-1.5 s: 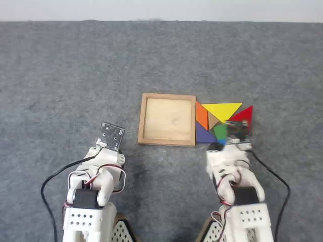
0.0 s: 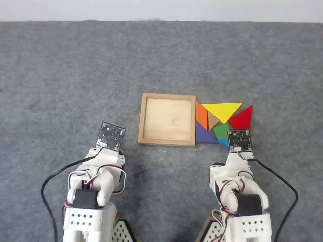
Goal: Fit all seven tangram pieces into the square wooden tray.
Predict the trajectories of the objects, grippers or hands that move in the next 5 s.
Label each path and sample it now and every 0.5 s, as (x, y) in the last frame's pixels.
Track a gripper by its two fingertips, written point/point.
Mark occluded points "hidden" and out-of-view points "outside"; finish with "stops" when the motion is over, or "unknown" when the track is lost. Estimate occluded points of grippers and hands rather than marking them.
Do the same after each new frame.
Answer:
right gripper: (230, 169)/(225, 169) (230, 169)/(225, 169) (230, 169)/(225, 169) (230, 169)/(225, 169) (230, 169)/(225, 169) (230, 170)/(225, 170) (230, 170)/(225, 170) (231, 169)/(225, 169) (244, 160)/(239, 161) (247, 136)/(240, 137) (243, 109)/(233, 110)

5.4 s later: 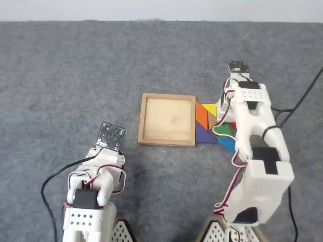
red large triangle: (243, 123) (241, 123) (236, 121) (242, 124) (243, 125) (243, 125) (246, 124) (248, 123) (247, 121) (243, 116) (196, 109)
yellow large triangle: (223, 110) (223, 109) (222, 101) stops
right gripper: (247, 111)/(230, 112) (254, 112)/(234, 112) (257, 111)/(236, 107) (260, 115)/(240, 112) (246, 114)/(226, 114) (250, 115)/(230, 115) (256, 118)/(238, 117) (256, 119)/(242, 117) (253, 117)/(243, 116) (249, 114)/(241, 113) (201, 108)/(194, 110)

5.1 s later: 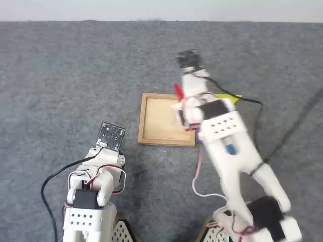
red large triangle: (185, 107) (156, 110) (156, 114) (162, 113) (165, 112) (165, 112) (165, 112) (162, 114) (154, 118) (146, 122) (146, 123)
square wooden tray: (168, 119) (168, 119) (168, 119) (168, 119) (168, 119) (168, 119) (168, 119) (167, 120) (164, 121) (161, 123) (161, 124)
right gripper: (189, 107)/(182, 109) (160, 109)/(153, 109) (160, 113)/(153, 112) (168, 109)/(157, 111) (177, 110)/(167, 112) (189, 114)/(182, 116) (197, 116)/(192, 117) (191, 117)/(186, 119) (180, 119)/(176, 121) (169, 122)/(165, 124) (174, 128)/(169, 130)

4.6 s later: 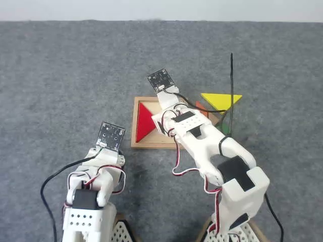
yellow large triangle: (222, 101) (222, 101) (222, 101) (222, 101) (222, 101) hidden (222, 101) (222, 101) (224, 104) (228, 107) (233, 110)
square wooden tray: (160, 123) (161, 124) (163, 125) (165, 127) stops
right gripper: (167, 123)/(163, 125) (175, 129)/(171, 132) (184, 136)/(179, 139) (194, 139)/(189, 141) (223, 120)/(216, 122) (226, 101)/(218, 109) (230, 96)/(227, 112) (227, 98)/(225, 112) (230, 101)/(228, 113) (233, 104)/(231, 116) (237, 107)/(233, 119)

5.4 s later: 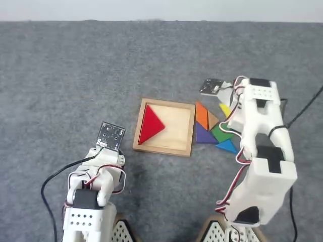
yellow large triangle: (237, 113) (236, 114) (243, 119) (249, 124) (249, 125) hidden hidden hidden (225, 111) (224, 110) (223, 109)
light blue small triangle: (227, 146) (227, 146) (227, 146) (227, 146) (227, 146) (225, 147) (221, 150) (219, 151) (218, 152) (218, 154) (218, 156)
right gripper: (240, 109)/(236, 122) (239, 110)/(234, 122) (244, 111)/(239, 124) (252, 110)/(246, 124) (257, 123)/(251, 137) (249, 128)/(242, 141) (237, 124)/(231, 137) (233, 114)/(228, 128) (232, 105)/(229, 119) (229, 103)/(226, 118) (227, 102)/(224, 117)

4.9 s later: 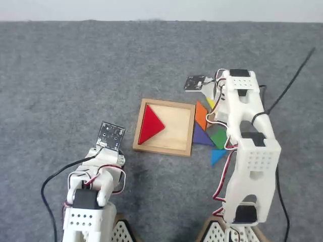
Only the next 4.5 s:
yellow large triangle: (223, 109) (223, 110) (224, 110) (224, 111) (225, 111) (225, 112) (225, 112) (226, 113) (226, 114) (230, 112)
right gripper: (227, 102)/(225, 117) (228, 103)/(223, 116) (229, 104)/(221, 114) (230, 104)/(219, 113) (229, 105)/(218, 113) (228, 105)/(217, 113) (227, 106)/(217, 112) (226, 107)/(217, 112) (226, 106)/(218, 111) (229, 102)/(221, 106)

